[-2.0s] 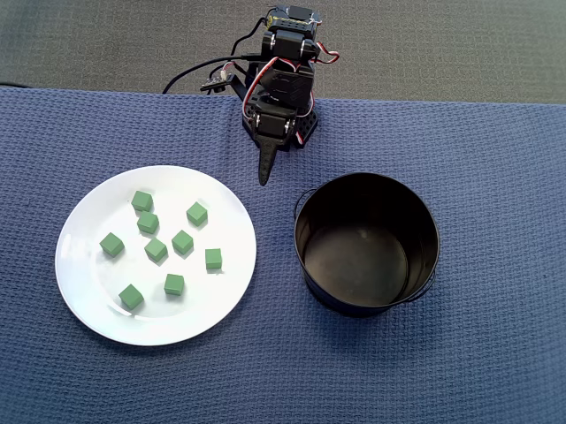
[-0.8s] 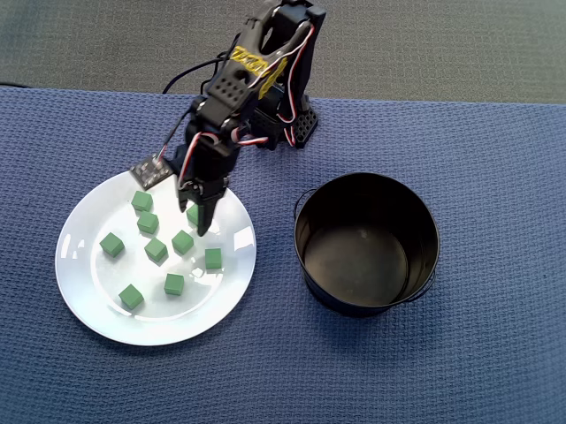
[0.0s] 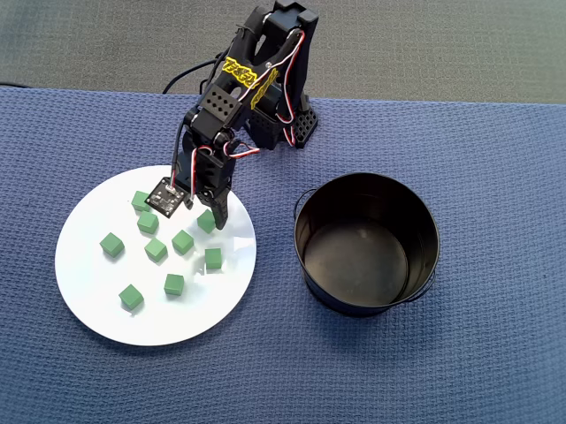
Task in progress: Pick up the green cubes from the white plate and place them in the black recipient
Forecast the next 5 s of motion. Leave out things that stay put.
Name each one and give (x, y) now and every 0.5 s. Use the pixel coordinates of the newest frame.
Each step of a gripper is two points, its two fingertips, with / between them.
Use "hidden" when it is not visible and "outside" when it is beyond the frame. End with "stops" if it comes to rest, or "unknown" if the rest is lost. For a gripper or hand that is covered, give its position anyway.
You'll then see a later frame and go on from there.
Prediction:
green cube: (207, 221) (200, 218) (206, 212) (276, 194) (348, 217) (333, 245) (327, 238) stops
gripper: (191, 213)/(209, 225) (188, 214)/(206, 226) (197, 221)/(199, 223) (254, 177)/(255, 180) (340, 219)/(342, 222) (342, 221)/(365, 246) (239, 222)/(236, 230) (205, 248)/(198, 261) (228, 238)/(223, 261) (219, 238)/(221, 262) (214, 244)/(218, 266)

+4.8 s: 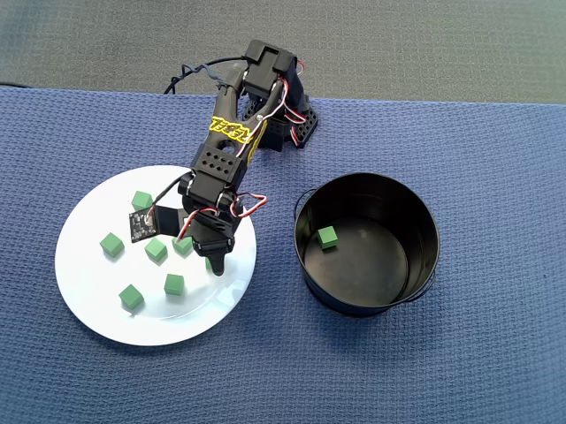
green cube: (213, 259) hidden (211, 255) (259, 220) (299, 248) (322, 278) stops
gripper: (215, 241)/(218, 263) (212, 246)/(215, 268) (209, 250)/(210, 253) (237, 219)/(237, 222) (320, 207)/(322, 210) (319, 212)/(344, 245) (224, 230)/(225, 263) (189, 224)/(174, 247) (181, 229)/(164, 249) (187, 226)/(171, 246) (190, 228)/(175, 248)

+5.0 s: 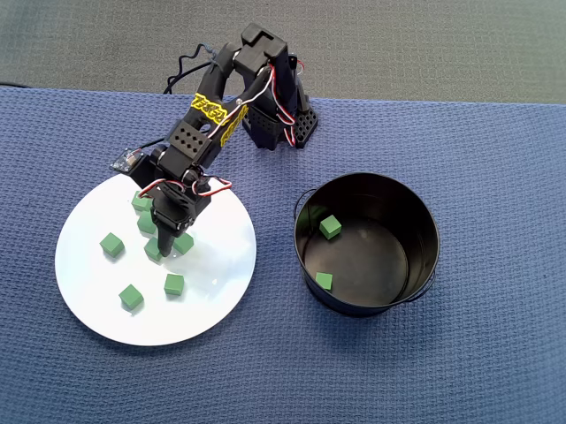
green cube: (183, 243) (206, 233) (230, 222) (256, 215) (296, 223) (335, 230) (358, 235) stops
green cube: (174, 284) (174, 284) (174, 284) (174, 284) (174, 284) (174, 284) (174, 284) (174, 284) (174, 284) (178, 284) (187, 281)
gripper: (190, 228)/(175, 248) (188, 230)/(182, 238) (189, 224)/(187, 227) (273, 213)/(272, 215) (336, 235)/(343, 249) (288, 232)/(295, 266) (194, 254)/(182, 285) (177, 263)/(169, 292) (174, 272)/(168, 300) (172, 276)/(167, 294) (166, 264)/(166, 264)

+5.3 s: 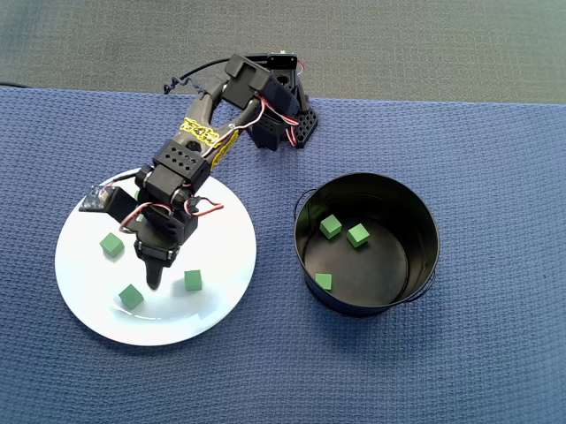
green cube: (193, 280) (193, 280) (193, 280) (193, 280) (193, 280) (193, 280) (193, 278) (234, 248) (293, 208) (344, 204) (340, 241)
gripper: (166, 262)/(160, 277) (189, 262)/(198, 290) (188, 268)/(197, 291) (184, 272)/(189, 289) (185, 271)/(187, 287) (185, 270)/(186, 284) (187, 270)/(187, 277) (187, 259)/(187, 262) (235, 213)/(235, 215) (339, 205)/(340, 208) (332, 219)/(344, 241)

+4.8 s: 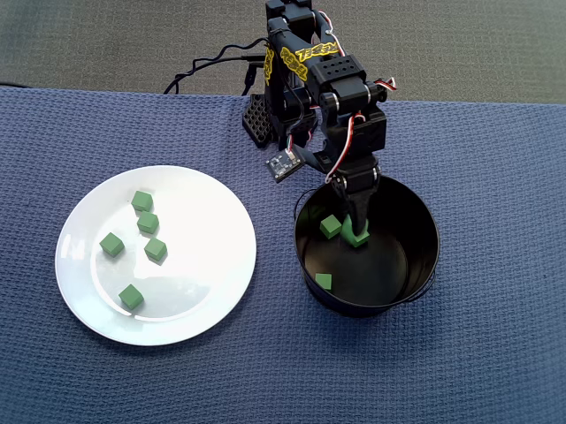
green cube: (353, 228) (334, 246) stops
green cube: (156, 249) (156, 249) (156, 249) (156, 249) (156, 249) (156, 249) (155, 249) (150, 250) (147, 246) (235, 234) (325, 241)
gripper: (345, 218)/(351, 225) (261, 219)/(259, 235) (163, 236)/(167, 254) (151, 227)/(166, 240) (150, 228)/(166, 240) (139, 237)/(157, 250) (141, 242)/(158, 254) (139, 246)/(146, 251) (137, 251)/(139, 254) (222, 230)/(223, 233) (330, 242)/(332, 244)

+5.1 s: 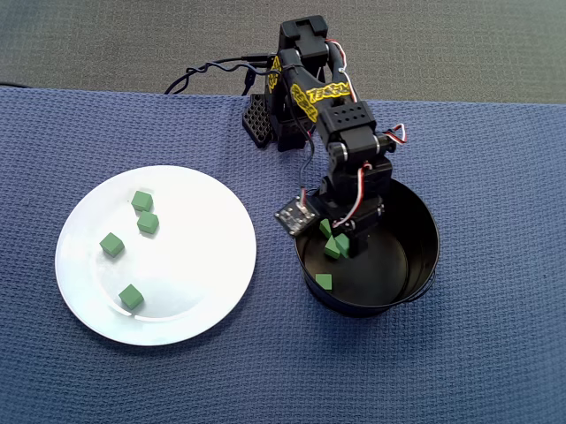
green cube: (347, 245) (349, 267) stops
green cube: (131, 297) (131, 297) (131, 297) (131, 297) (131, 297) (131, 297) (131, 297) (129, 291) (175, 275) (295, 260) (378, 247)
gripper: (341, 243)/(345, 247) (296, 253)/(308, 272) (163, 264)/(158, 282) (111, 272)/(126, 287) (100, 278)/(116, 292) (121, 288)/(137, 301) (119, 293)/(135, 306) (116, 297)/(119, 299) (125, 255)/(127, 258) (278, 244)/(279, 247) (373, 246)/(377, 250)

